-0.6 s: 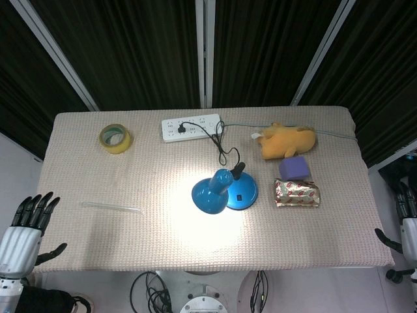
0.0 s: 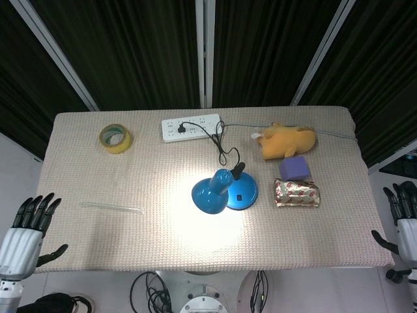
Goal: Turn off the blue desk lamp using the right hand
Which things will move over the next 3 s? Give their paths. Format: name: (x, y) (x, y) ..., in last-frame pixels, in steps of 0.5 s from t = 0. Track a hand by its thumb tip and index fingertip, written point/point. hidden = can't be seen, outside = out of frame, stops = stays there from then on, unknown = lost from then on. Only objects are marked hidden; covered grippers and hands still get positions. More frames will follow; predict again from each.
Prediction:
left robot hand: (67, 245)/(61, 199) (69, 246)/(63, 201) (70, 250)/(63, 204) (67, 250)/(60, 203) (65, 249)/(57, 203) (62, 248)/(54, 202) (61, 248)/(52, 202)
right robot hand: (373, 231)/(384, 188) (352, 230)/(354, 187) (287, 233)/(263, 198) (263, 224)/(244, 197) (259, 221)/(238, 195) (260, 221)/(241, 194) (265, 220)/(245, 192)

